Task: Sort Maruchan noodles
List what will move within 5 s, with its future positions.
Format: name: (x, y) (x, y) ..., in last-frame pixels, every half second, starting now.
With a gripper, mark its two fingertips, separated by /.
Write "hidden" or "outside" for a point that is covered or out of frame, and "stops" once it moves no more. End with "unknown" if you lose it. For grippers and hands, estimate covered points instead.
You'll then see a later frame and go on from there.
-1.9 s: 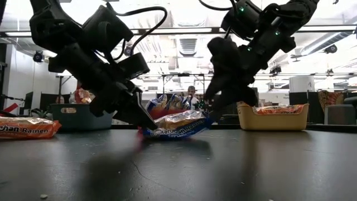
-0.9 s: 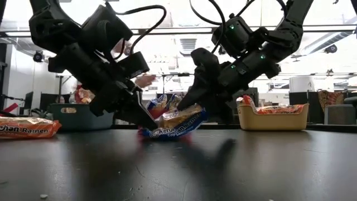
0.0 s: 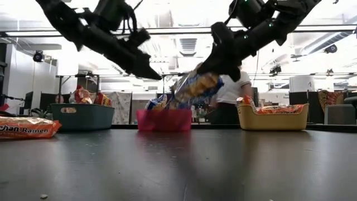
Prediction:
blue Maruchan ramen packet: (196, 89) (200, 74) (196, 69) (194, 66) (186, 72) (174, 93) (171, 101) (170, 100) (169, 98) (167, 100) (166, 103)
left gripper: (160, 80)/(162, 78) (158, 88)/(160, 86) (158, 103)/(160, 102) (153, 98)/(155, 97) (147, 96)/(150, 95) (146, 97)/(149, 96) (148, 94)/(151, 92) (148, 91)/(151, 89) (148, 92)/(150, 90) (147, 93)/(149, 92) (149, 92)/(152, 90)
right gripper: (196, 72)/(204, 81) (200, 61)/(206, 68) (197, 56)/(203, 64) (195, 54)/(200, 61) (186, 61)/(191, 67) (175, 81)/(181, 85) (174, 88)/(180, 92) (172, 87)/(179, 90) (170, 85)/(178, 88) (166, 88)/(174, 91) (164, 91)/(171, 94)

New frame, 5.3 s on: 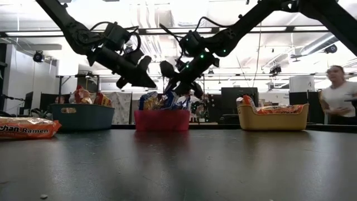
left gripper: (154, 88)/(157, 87) (156, 84)/(158, 82) (161, 86)/(166, 84) (166, 88)/(174, 85) (167, 92)/(178, 89) (164, 100)/(176, 97) (162, 100)/(173, 99) (165, 87)/(171, 86) (167, 86)/(173, 84) (169, 86)/(177, 85) (170, 90)/(178, 89)
right gripper: (164, 93)/(171, 97) (167, 77)/(177, 81) (177, 74)/(184, 78) (188, 72)/(192, 75) (198, 65)/(201, 68) (207, 52)/(212, 55) (208, 47)/(215, 51) stops

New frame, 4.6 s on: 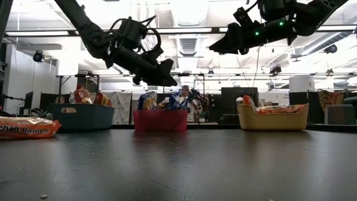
blue Maruchan ramen packet: (167, 107) (167, 107) (167, 108) (165, 109) (164, 106) (163, 103) (160, 103) (158, 103) stops
left gripper: (169, 87)/(177, 85) (170, 91)/(179, 90) (169, 98)/(178, 97) (169, 101)/(175, 100) (166, 96)/(170, 95) (162, 92)/(165, 91) (157, 92)/(160, 91) (152, 92)/(155, 91) (151, 93)/(154, 92) (149, 93)/(151, 92) (146, 94)/(149, 93)
right gripper: (209, 48)/(215, 52) (209, 49)/(215, 53) (209, 49)/(215, 53) (209, 49)/(215, 53) (212, 39)/(217, 44) (217, 38)/(220, 46) (219, 52)/(222, 60) (215, 53)/(218, 60) (205, 54)/(208, 58) (192, 60)/(195, 63) (176, 85)/(184, 88)

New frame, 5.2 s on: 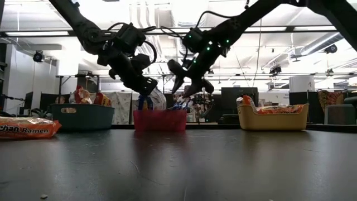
blue Maruchan ramen packet: (176, 112) (175, 114) (174, 115) (173, 115) (173, 114) (173, 114) (171, 113) (169, 111) (169, 109) stops
left gripper: (145, 95)/(148, 94) (145, 95)/(148, 94) (146, 96)/(149, 95) (155, 91)/(157, 89) (154, 91)/(157, 89) (153, 91)/(156, 90) (153, 92)/(156, 90) (154, 92)/(157, 90) (155, 92)/(158, 90) (155, 92)/(158, 89) (151, 77)/(154, 75)
right gripper: (172, 93)/(183, 97) (168, 109)/(181, 111) (168, 108)/(175, 110) (164, 88)/(167, 90) (167, 93)/(175, 96) (166, 100)/(177, 104) (164, 105)/(173, 107) (165, 100)/(169, 101) (165, 92)/(170, 94) (166, 84)/(171, 87) (157, 88)/(161, 91)

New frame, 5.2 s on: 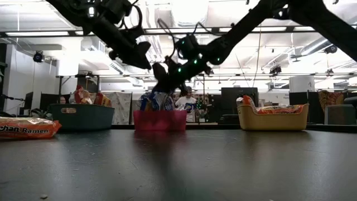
orange Maruchan ramen packet: (23, 128) (23, 128) (23, 128) (23, 128) (22, 128) (19, 128) (17, 128) (49, 127) (96, 123) (123, 123) (140, 125)
left gripper: (148, 70)/(151, 68) (152, 69)/(154, 68) (149, 74)/(154, 71) (112, 94)/(118, 91) (84, 111)/(89, 108) (65, 124)/(70, 121) (46, 136)/(50, 133) (81, 130)/(84, 128) (125, 117)/(128, 115) (141, 109)/(146, 109) (140, 112)/(146, 112)
right gripper: (152, 91)/(156, 93) (161, 81)/(164, 83) (185, 68)/(188, 69) (206, 55)/(209, 58) (214, 51)/(217, 53) (214, 50)/(218, 53) (215, 50)/(218, 52) (215, 50)/(218, 52) (216, 53)/(219, 55) (218, 57)/(221, 60) (219, 59)/(221, 61)

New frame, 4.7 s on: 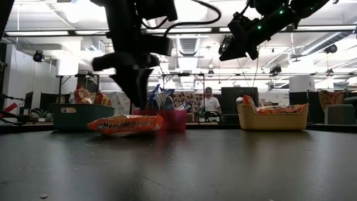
orange Maruchan ramen packet: (126, 124) (150, 126) (162, 126) (166, 127) (169, 127) (172, 127) (177, 127) (177, 125) (174, 123) (172, 114) (196, 78)
left gripper: (138, 108)/(144, 110) (142, 115)/(147, 114) (141, 119)/(146, 117) (138, 121)/(144, 119) (135, 123)/(142, 121) (137, 131)/(143, 127) (141, 137)/(146, 132) (142, 138)/(147, 133) (142, 139)/(147, 135) (133, 132)/(138, 128) (136, 116)/(141, 112)
right gripper: (219, 59)/(221, 61) (219, 59)/(221, 61) (216, 66)/(219, 69) (211, 79)/(215, 83) (206, 92)/(212, 96) (204, 113)/(210, 118) (190, 114)/(205, 130) (173, 108)/(196, 129) (172, 112)/(190, 122) (175, 104)/(189, 114) (198, 69)/(207, 78)

